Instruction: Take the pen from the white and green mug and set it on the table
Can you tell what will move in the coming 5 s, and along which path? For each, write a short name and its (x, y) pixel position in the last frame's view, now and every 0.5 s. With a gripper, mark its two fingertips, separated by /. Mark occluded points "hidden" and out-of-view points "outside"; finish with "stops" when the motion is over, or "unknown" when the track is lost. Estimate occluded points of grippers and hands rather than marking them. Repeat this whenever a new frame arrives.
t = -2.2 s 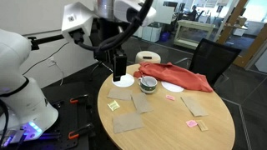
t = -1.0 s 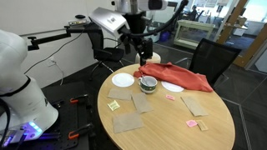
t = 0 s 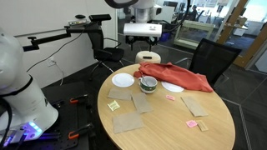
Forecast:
gripper: (150, 51)/(133, 50) (151, 50)/(135, 50) (153, 52)/(139, 55) (149, 57)/(138, 62) (150, 59)/(139, 64) (148, 64)/(139, 69) (149, 68)/(141, 73) (153, 71)/(145, 76) (151, 75)/(146, 78) (151, 77)/(146, 80) (150, 79)/(147, 81)

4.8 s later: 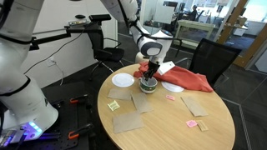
green-capped marker pen: (146, 81) (146, 81) (146, 82) (147, 82) (150, 79) (151, 74) (152, 76) (155, 88) (159, 102) (160, 113) (160, 118)
gripper: (150, 78)/(147, 80) (149, 80)/(146, 83) (147, 82)/(145, 84) (147, 82)/(146, 83) (150, 78)/(149, 79) (150, 69)/(149, 70) (152, 71)/(150, 71) (157, 84)/(155, 84) (161, 98)/(159, 98) (163, 109)/(160, 109) (162, 114)/(159, 114)

